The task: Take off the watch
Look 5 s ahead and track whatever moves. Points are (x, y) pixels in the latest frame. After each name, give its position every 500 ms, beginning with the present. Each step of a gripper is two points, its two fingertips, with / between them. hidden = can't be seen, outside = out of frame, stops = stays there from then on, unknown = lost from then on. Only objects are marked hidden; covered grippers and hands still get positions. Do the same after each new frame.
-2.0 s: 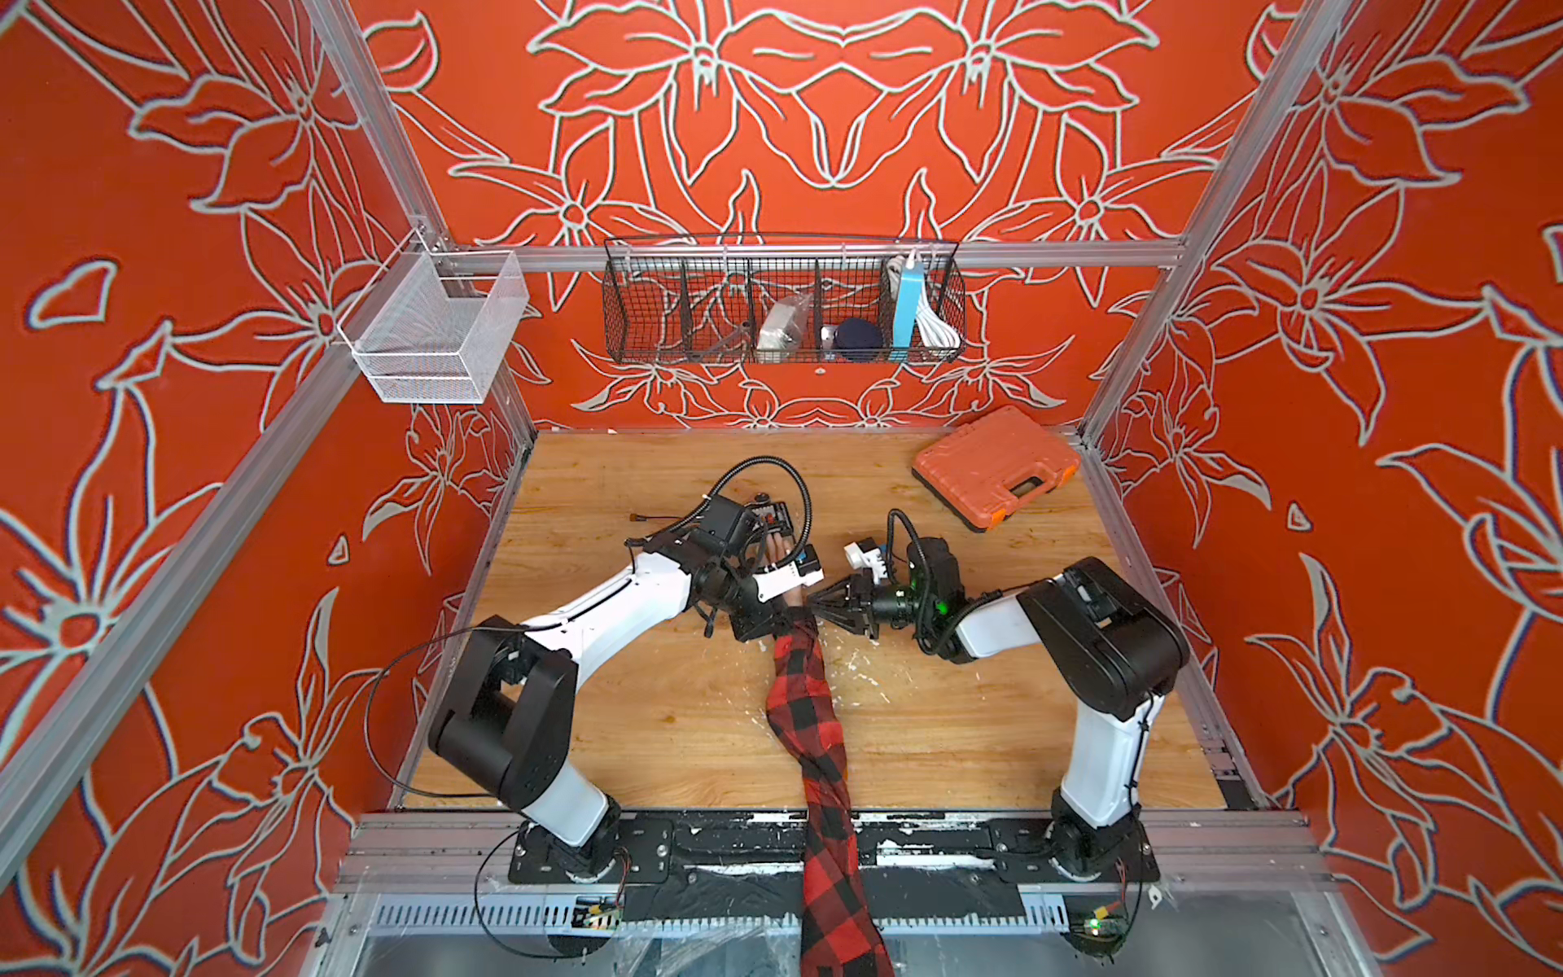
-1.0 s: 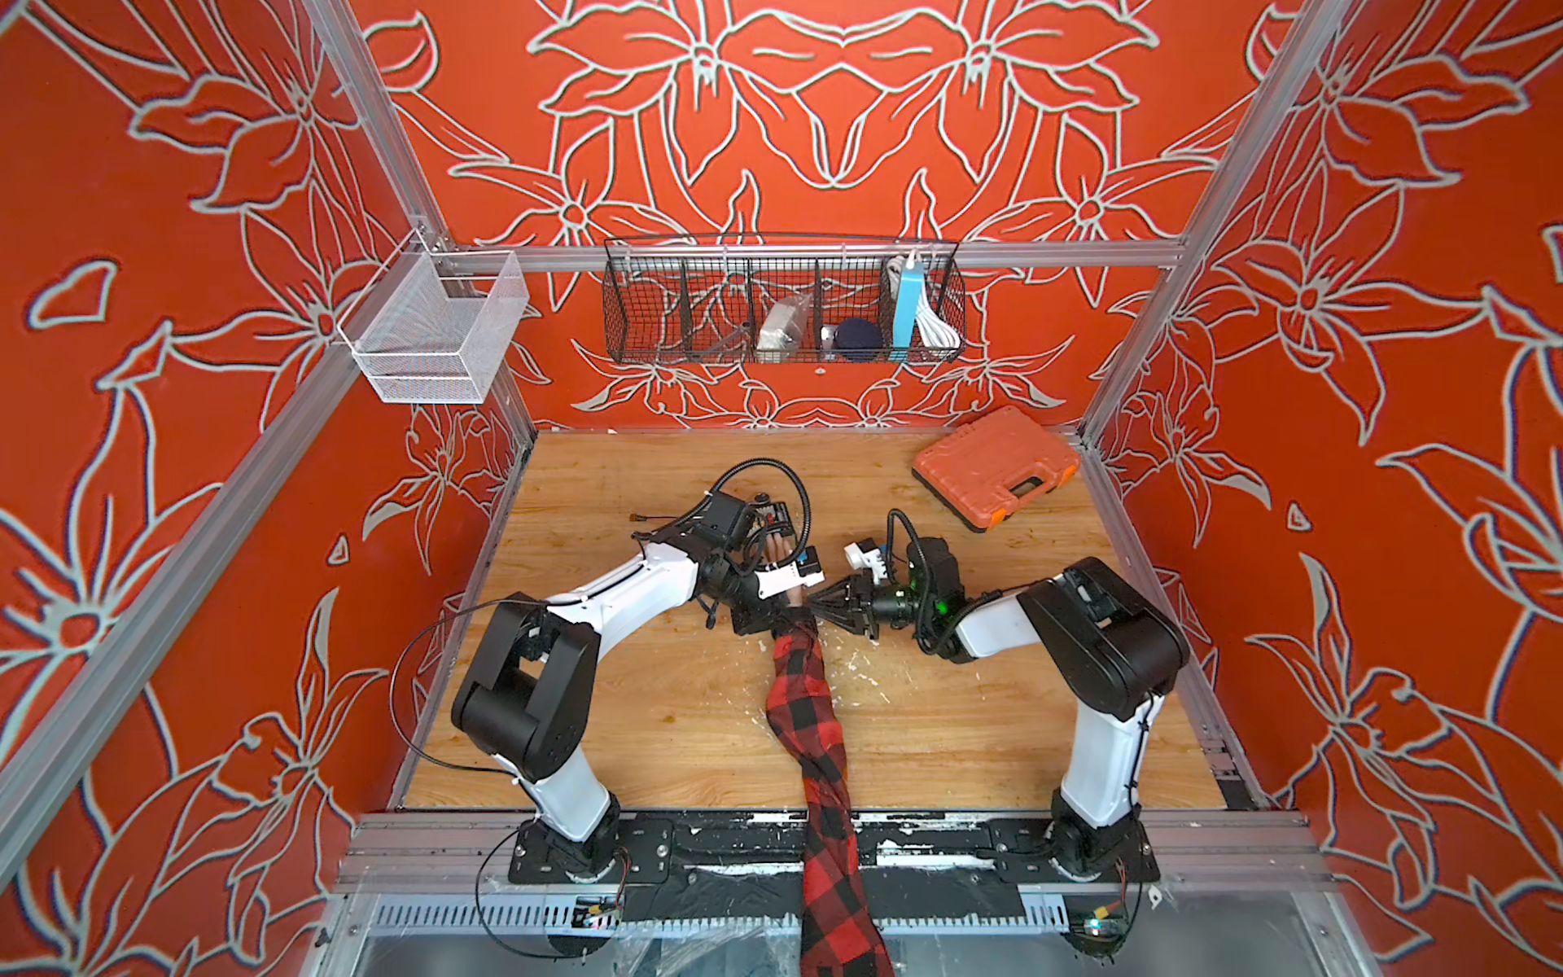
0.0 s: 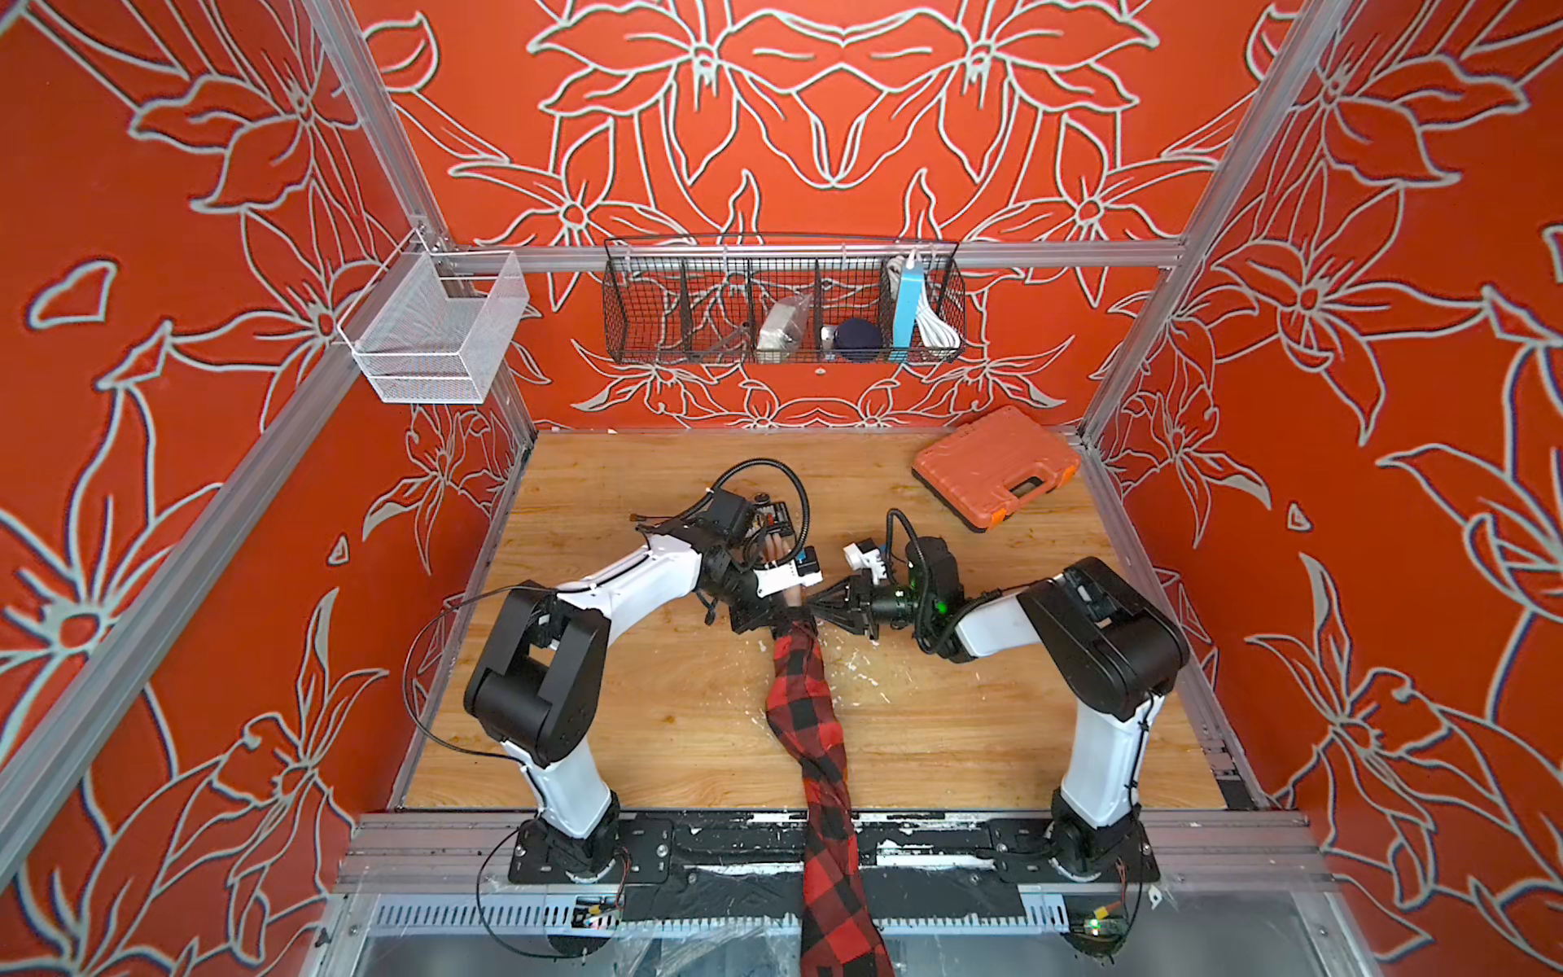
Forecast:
robot's left gripper: (787, 613)/(789, 622) (786, 610)/(787, 618) (787, 610)/(789, 618) (789, 610)/(790, 618) (797, 604)/(798, 609) (800, 603)/(801, 604) (803, 608)/(807, 614) (788, 595)/(804, 610) (762, 599)/(785, 599) (752, 601)/(776, 592) (760, 620)/(782, 604)
robot's right gripper: (807, 603)/(810, 611) (808, 601)/(819, 614) (805, 616)/(821, 624) (810, 619)/(827, 626) (817, 624)/(835, 630) (820, 607)/(836, 610) (801, 591)/(814, 594) (787, 596)/(798, 601) (781, 593)/(792, 599) stops

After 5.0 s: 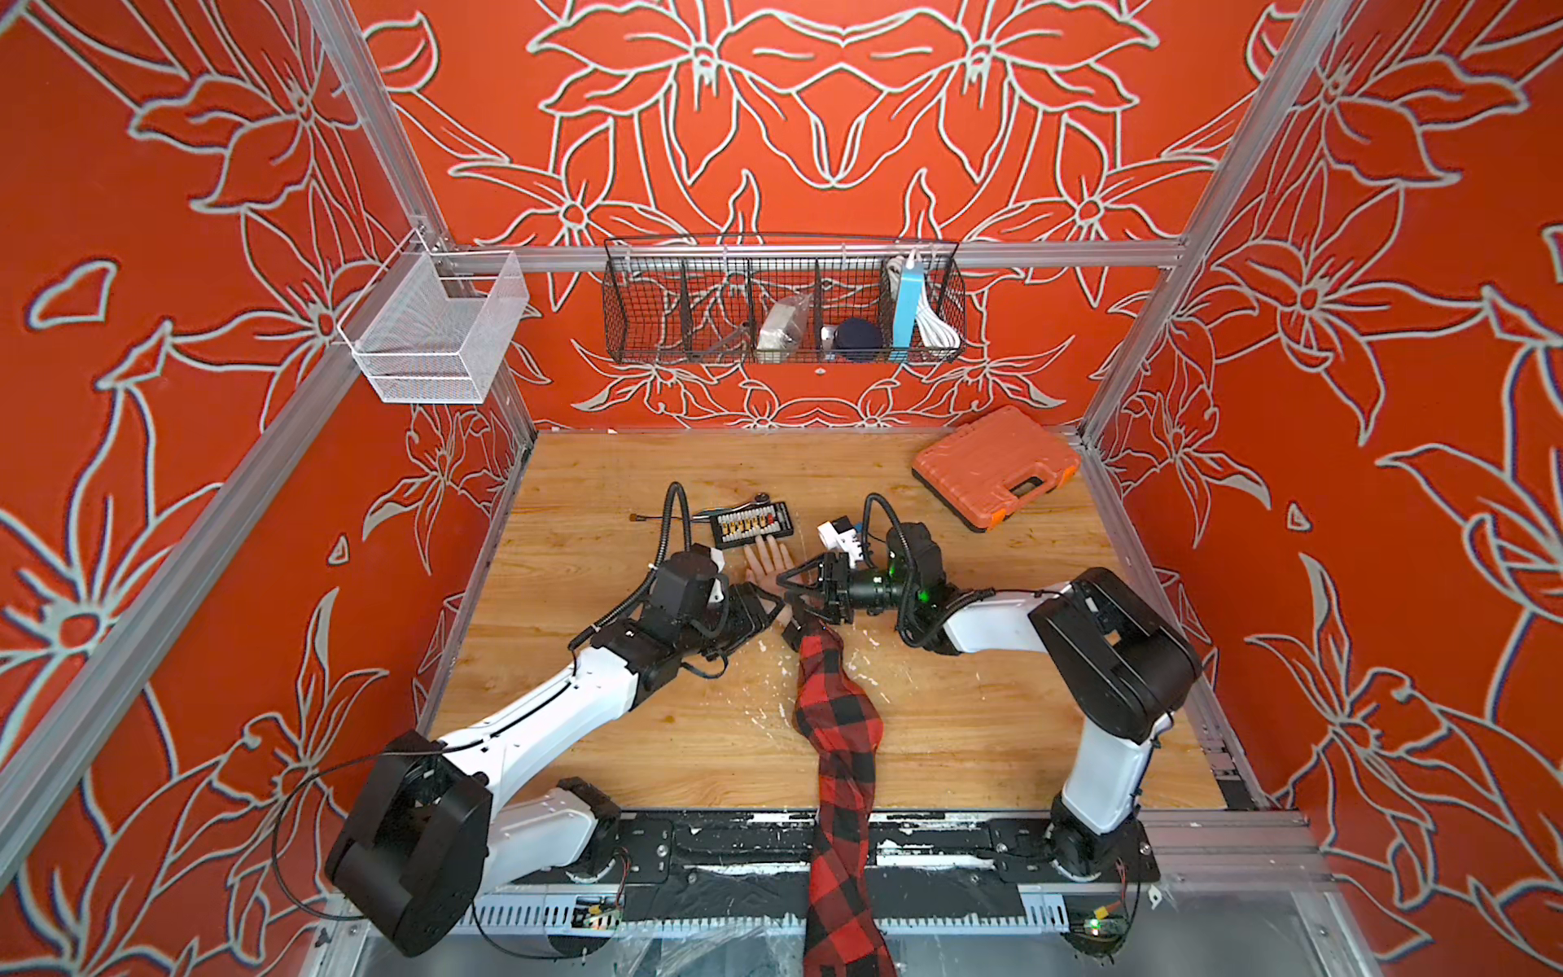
robot's left gripper: (760, 620)/(782, 604) (766, 622)/(786, 603) (773, 625)/(790, 607) (782, 619)/(796, 602) (790, 612)/(793, 608) (777, 626)/(778, 626) (770, 641)/(770, 641) stops
robot's right gripper: (777, 582)/(784, 599) (778, 578)/(784, 599) (772, 578)/(776, 601) (771, 577)/(776, 601) (771, 577)/(776, 600) (773, 588)/(786, 605) (800, 602)/(821, 599) (820, 625)/(834, 606) (811, 628)/(816, 606) (805, 627)/(807, 604) (792, 630)/(795, 596)

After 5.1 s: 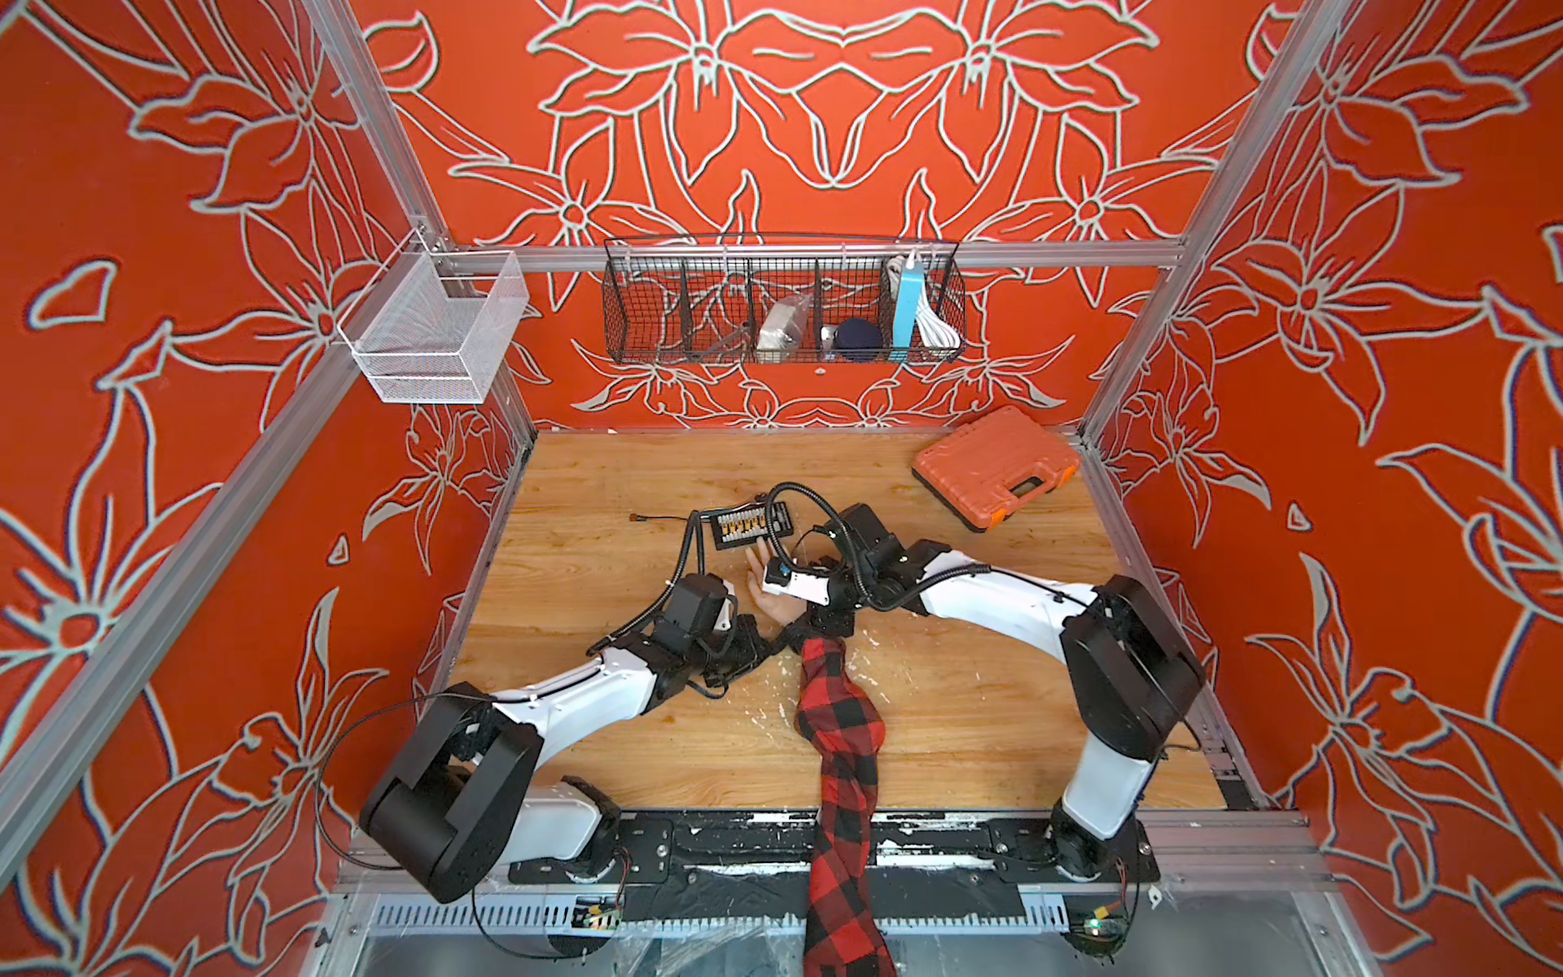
robot's right gripper: (790, 630)/(794, 597) (787, 621)/(793, 588) (798, 613)/(806, 580) (800, 603)/(810, 571) (786, 622)/(797, 586) (790, 621)/(802, 586) (799, 614)/(813, 578) (802, 604)/(818, 569) (798, 623)/(819, 579) stops

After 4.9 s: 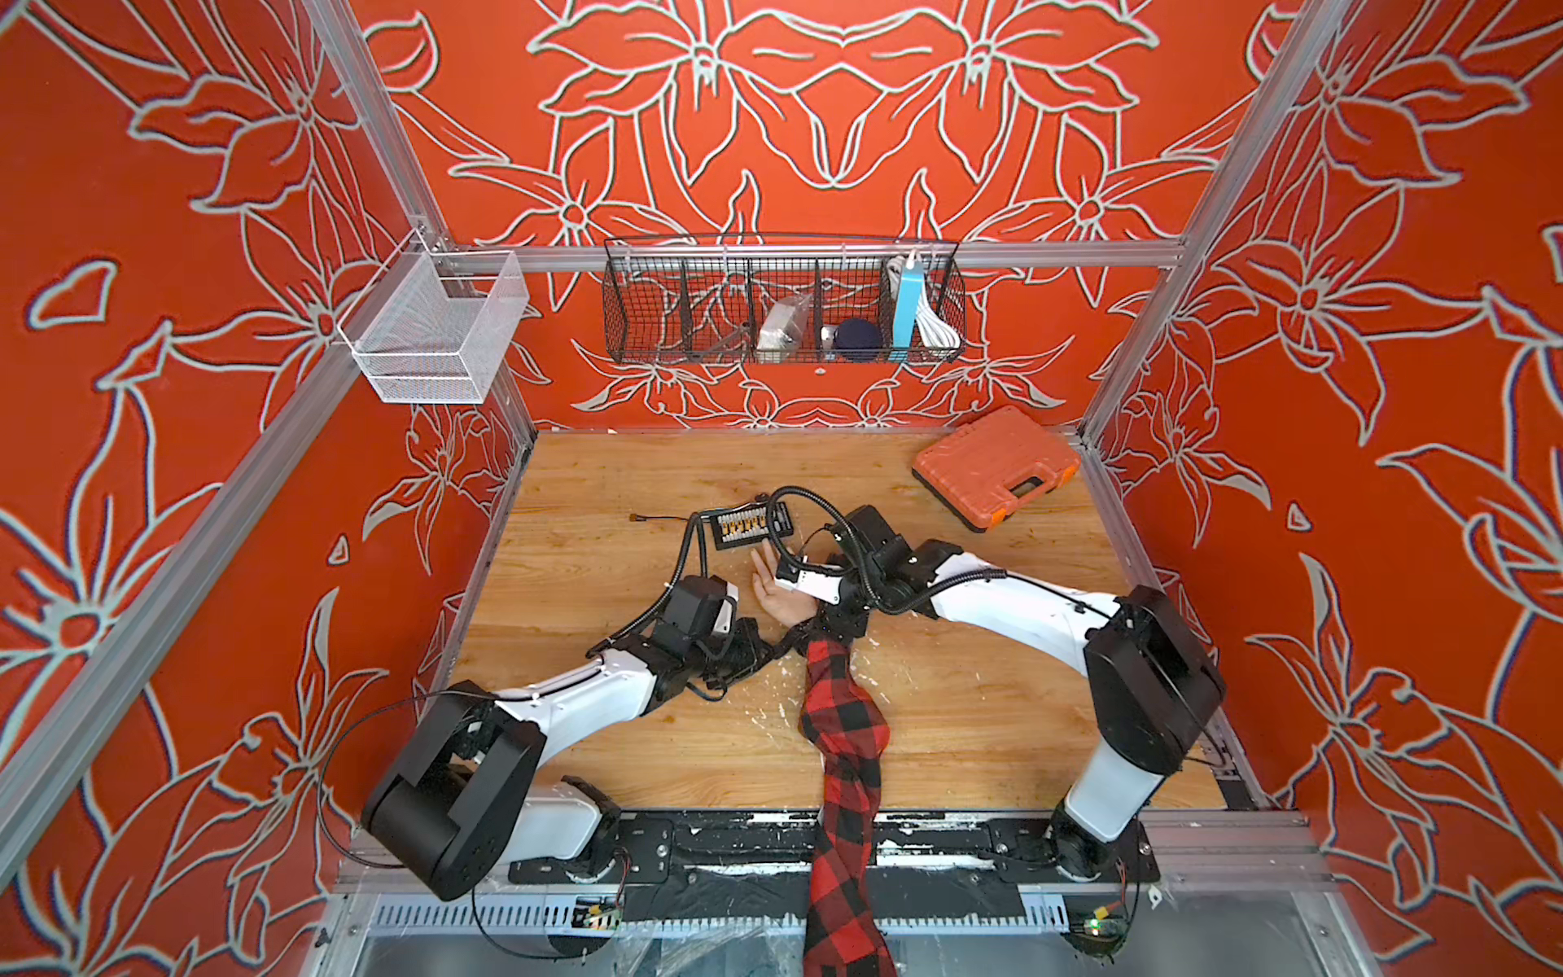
robot's left gripper: (775, 655)/(775, 655) (775, 655)/(775, 655) (775, 655)/(775, 655) (773, 655)/(773, 655) (774, 647)/(775, 647) (783, 611)/(794, 606) (761, 574)/(778, 566) (793, 589)/(803, 582) stops
robot's right gripper: (808, 631)/(818, 587) (796, 630)/(808, 585) (798, 622)/(811, 577) (815, 613)/(829, 568) (821, 614)/(832, 569) (818, 623)/(826, 577) (830, 601)/(846, 567) (794, 621)/(811, 595) (800, 628)/(825, 594) (807, 615)/(835, 579) (828, 595)/(856, 560)

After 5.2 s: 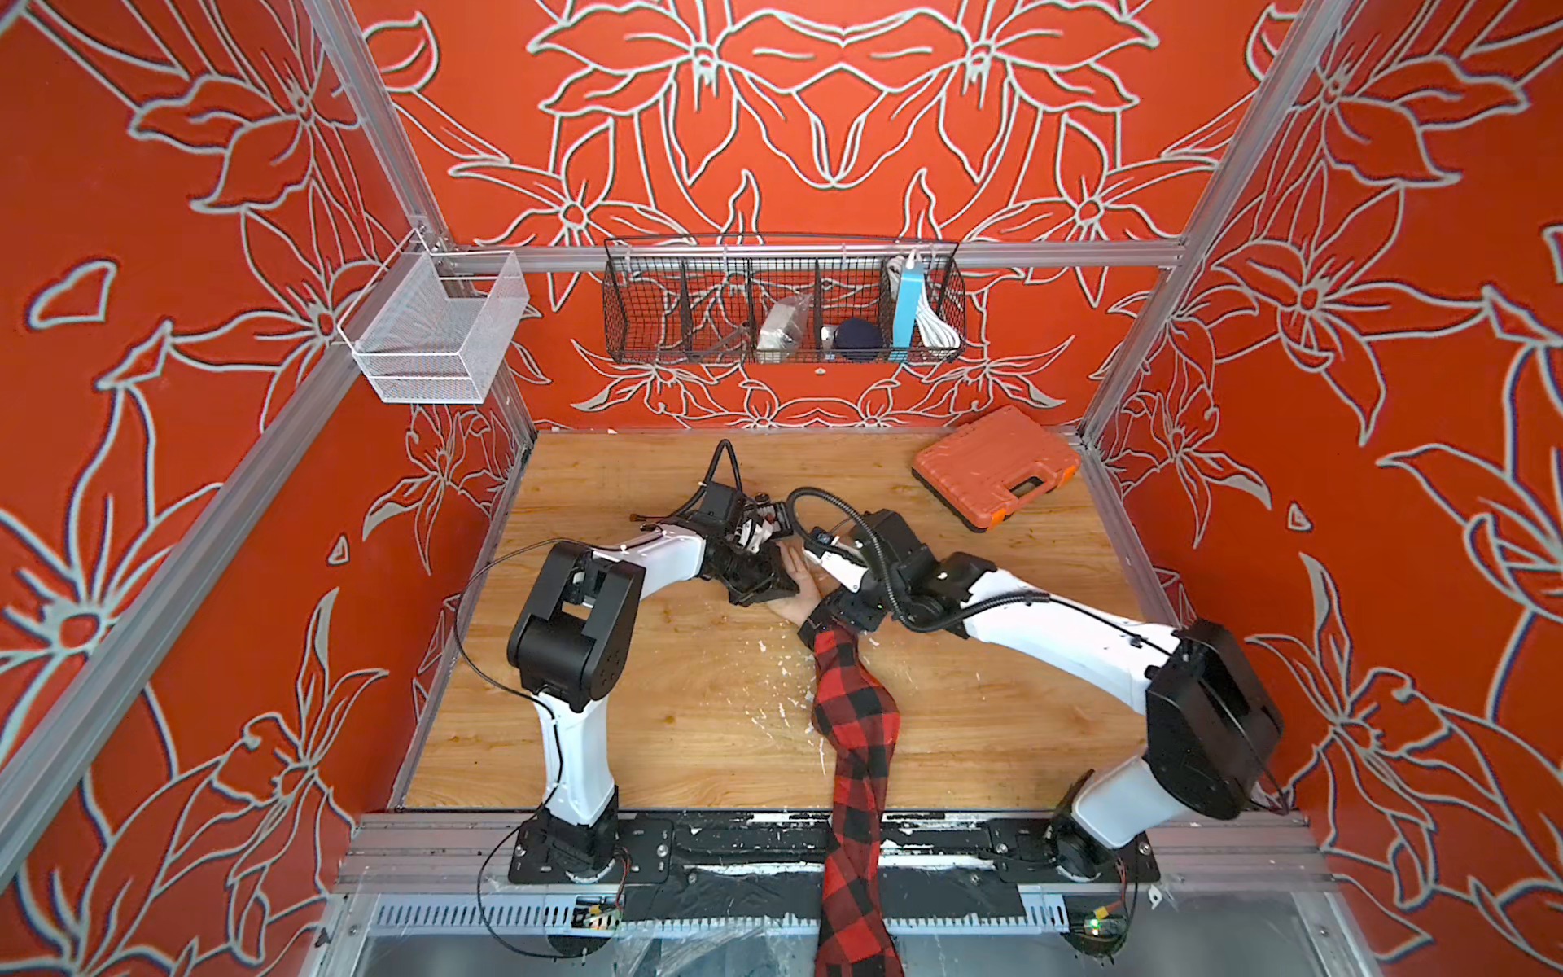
black wristwatch: (821, 620) (821, 618) (821, 618) (820, 621) (818, 622) (818, 623) (822, 621) (829, 615) (846, 599) (846, 586) (843, 581)
robot's right gripper: (832, 601)/(856, 565) (859, 588)/(871, 549) (834, 617)/(831, 585) (819, 621)/(813, 602) (809, 633)/(799, 611) (805, 635)/(798, 621) (811, 626)/(806, 614) (827, 615)/(823, 602) (836, 609)/(834, 597) (832, 586)/(834, 575) (827, 585)/(831, 576)

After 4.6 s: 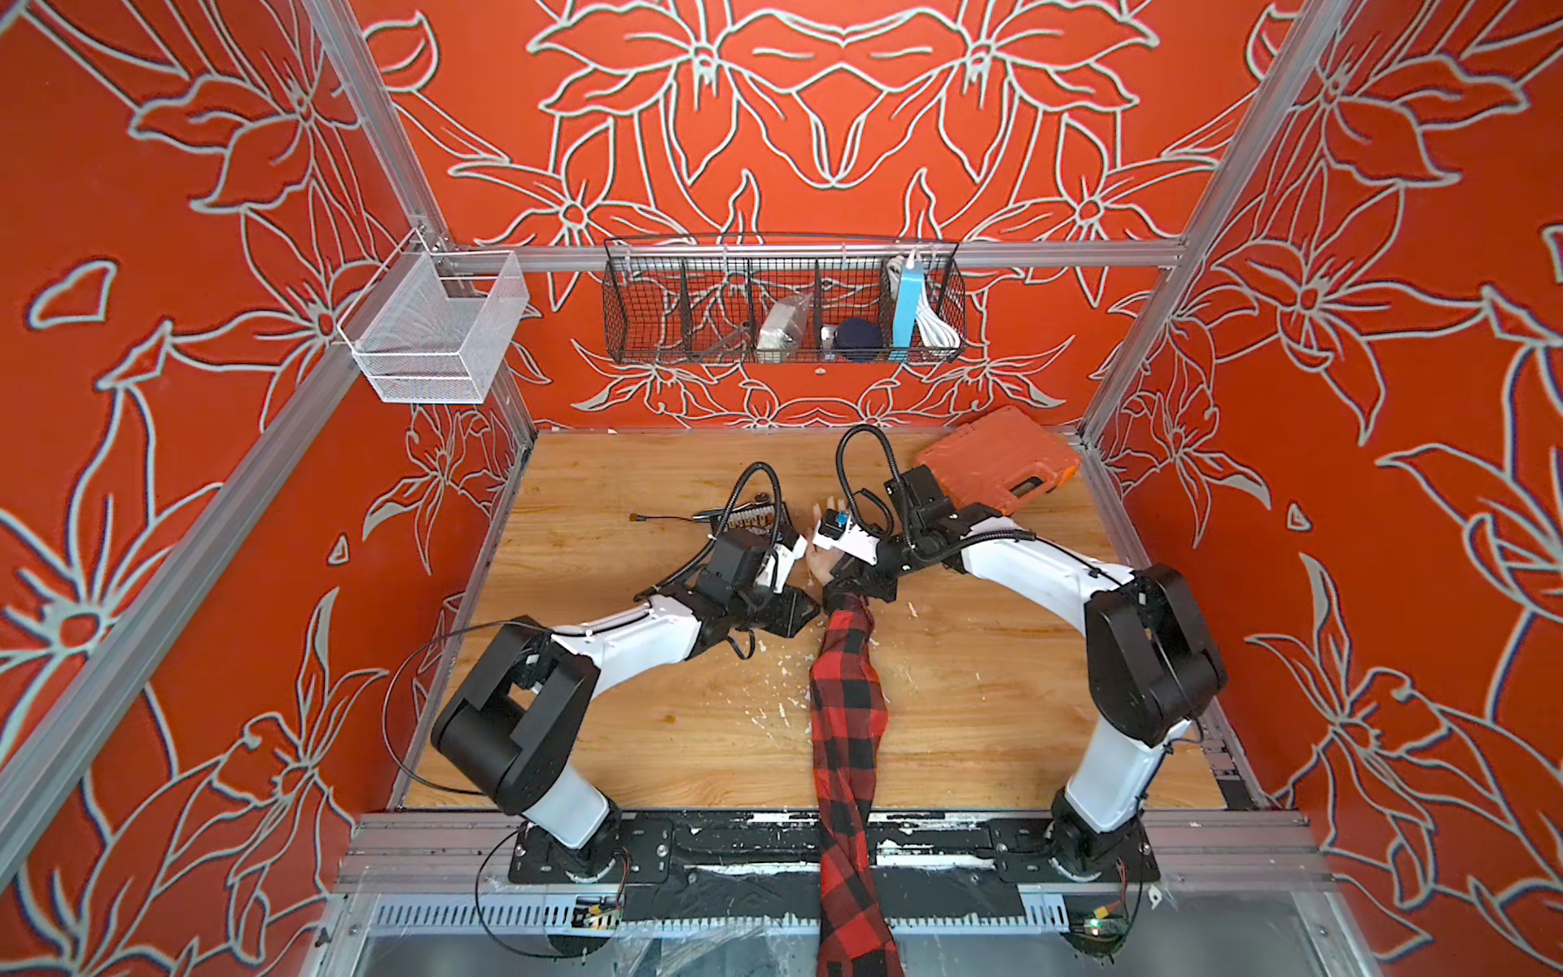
robot's left gripper: (808, 605)/(819, 609) (808, 595)/(819, 601) (816, 589)/(826, 594) (817, 583)/(826, 588) (815, 580)/(818, 581) (814, 580)/(814, 580) (815, 580)/(816, 580) (815, 580)/(815, 580) (749, 594)/(750, 594) (800, 578)/(809, 581) (813, 588)/(823, 593)
robot's right gripper: (832, 586)/(834, 575) (825, 582)/(829, 573) (819, 575)/(824, 568) (816, 574)/(821, 568) (814, 570)/(820, 565) (813, 569)/(819, 565) (822, 571)/(828, 565) (838, 575)/(844, 567) (859, 579)/(866, 572) (842, 572)/(849, 565) (832, 576)/(838, 570)

